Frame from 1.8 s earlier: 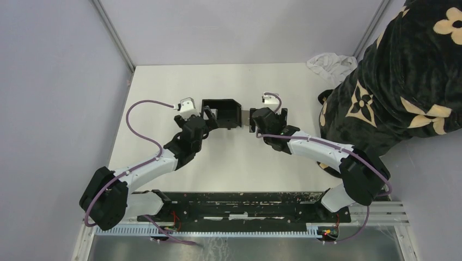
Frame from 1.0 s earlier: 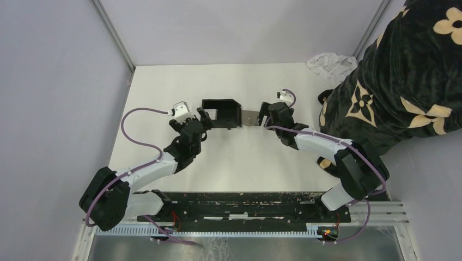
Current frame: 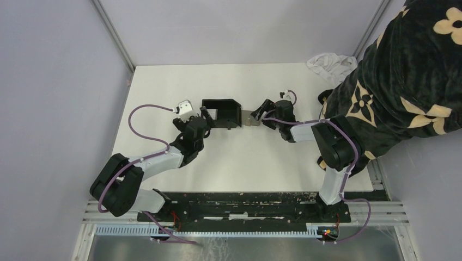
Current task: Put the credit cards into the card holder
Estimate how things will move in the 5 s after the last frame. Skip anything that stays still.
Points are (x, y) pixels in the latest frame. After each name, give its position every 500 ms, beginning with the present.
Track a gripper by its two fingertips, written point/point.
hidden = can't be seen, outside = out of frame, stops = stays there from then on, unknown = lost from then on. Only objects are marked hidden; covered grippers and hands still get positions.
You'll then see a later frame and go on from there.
grey card holder: (250, 118) (250, 119) (251, 121) (253, 124) (254, 136) (254, 148) (252, 149) (250, 145) stops
robot's left gripper: (190, 121)/(208, 114) (191, 121)/(208, 113) (191, 121)/(208, 113) (199, 120)/(217, 114) (219, 120)/(234, 119) (230, 126)/(242, 127) (236, 139)/(242, 141) (237, 147)/(242, 148) (231, 138)/(237, 139) stops
robot's right gripper: (252, 114)/(262, 119) (253, 115)/(259, 119) (256, 120)/(256, 120) (261, 120)/(261, 120) (264, 129)/(264, 129) (265, 141)/(265, 141) (260, 141)/(260, 141) (255, 133)/(259, 133) (258, 133)/(264, 132) (268, 142)/(268, 142) (263, 147)/(263, 147)

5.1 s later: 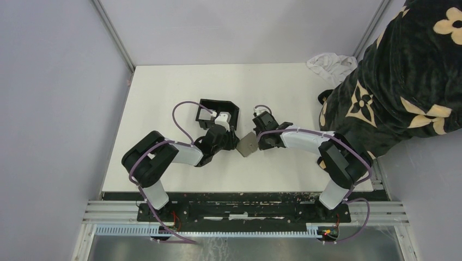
robot's left gripper: (234, 138)/(239, 139) (234, 144)/(237, 144) (239, 150)/(241, 151) (232, 148)/(235, 148) (233, 149)/(235, 149) (236, 150)/(237, 150) (236, 150)/(237, 150) (236, 150)/(237, 150) (241, 143)/(245, 143) (242, 144)/(247, 144) (246, 139)/(249, 139)
robot's right gripper: (262, 146)/(262, 146) (259, 142)/(259, 142) (258, 139)/(260, 138) (258, 134)/(265, 131) (245, 141)/(252, 137) (248, 145)/(255, 140) (248, 145)/(255, 140) (249, 144)/(253, 142) (251, 142)/(253, 141) (254, 141)/(255, 140) (258, 139)/(258, 139)

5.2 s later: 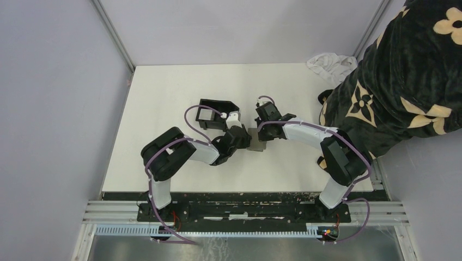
black open card box: (218, 114) (218, 114) (218, 114) (218, 114) (218, 114) (218, 114) (218, 114) (218, 114) (218, 111) (224, 111) (230, 114)
grey card holder: (256, 140) (254, 140) (250, 141) (246, 143) stops
robot's left gripper: (248, 137)/(250, 137) (245, 138)/(247, 137) (237, 141)/(241, 140) (224, 142)/(235, 140) (202, 119)/(220, 115) (191, 126)/(201, 119) (187, 133)/(194, 124) (189, 134)/(196, 125) (191, 135)/(197, 126) (193, 130)/(199, 120) (199, 126)/(205, 117)
robot's right gripper: (261, 139)/(261, 139) (269, 136)/(269, 136) (274, 139)/(275, 138) (271, 131)/(277, 130) (251, 79)/(267, 75) (228, 84)/(238, 76) (226, 105)/(234, 97) (225, 105)/(231, 97) (228, 106)/(231, 103) (239, 108)/(241, 107) (246, 116)/(251, 113)

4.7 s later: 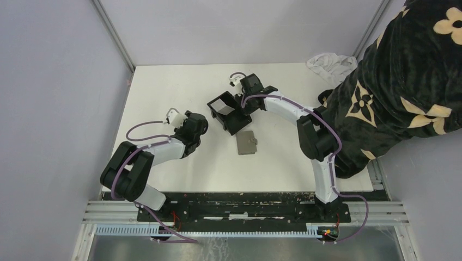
black credit card: hidden hidden hidden hidden hidden hidden hidden (230, 104) (232, 103) (234, 103) (235, 113)
robot's left gripper: (194, 127)/(201, 118) (200, 125)/(207, 116) (204, 123)/(210, 115) (205, 123)/(211, 115) (205, 121)/(211, 113) (206, 120)/(212, 112) (206, 120)/(212, 113) (206, 120)/(212, 113) (207, 121)/(213, 114) (205, 119)/(212, 112) (199, 118)/(207, 111)
robot's right gripper: (244, 111)/(246, 110) (245, 116)/(254, 111) (233, 98)/(242, 93) (225, 106)/(233, 102) (223, 106)/(230, 103) (223, 105)/(229, 104) (223, 105)/(227, 104) (223, 104)/(226, 103) (227, 102)/(228, 102) (233, 99)/(233, 99) (235, 107)/(235, 107)

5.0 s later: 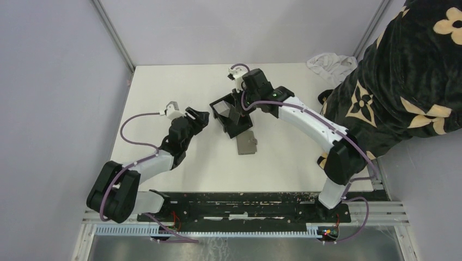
black credit card: (235, 114) (238, 131) (242, 148) (245, 165) (246, 163) (246, 154) (247, 148) (248, 145) (247, 142) stops
robot's left gripper: (200, 119)/(208, 113) (220, 134)/(227, 137) (236, 156)/(241, 163) (243, 158)/(246, 165) (247, 162)/(247, 162) (245, 150)/(245, 150) (248, 144)/(248, 144) (249, 143)/(249, 143) (245, 143)/(246, 142) (237, 143)/(240, 141) (232, 143)/(235, 142)
robot's right gripper: (236, 110)/(236, 110) (247, 146)/(247, 146) (249, 151)/(249, 151) (248, 158)/(248, 158) (250, 156)/(251, 155) (252, 149)/(260, 145) (249, 150)/(256, 148) (248, 151)/(251, 150) (248, 149)/(248, 149) (249, 141)/(249, 141) (248, 142)/(248, 142)

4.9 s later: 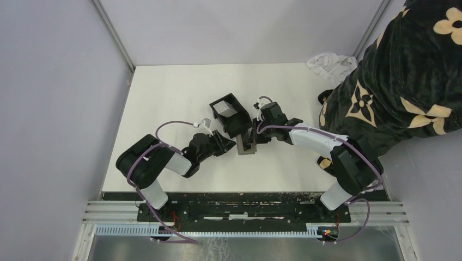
black credit card: (247, 141) (250, 138) (257, 137) (259, 137) (258, 138) stops
robot's right gripper: (248, 142)/(248, 142) (252, 139)/(252, 139) (262, 138)/(262, 138) (261, 139)/(261, 139) (258, 140)/(258, 140) stops

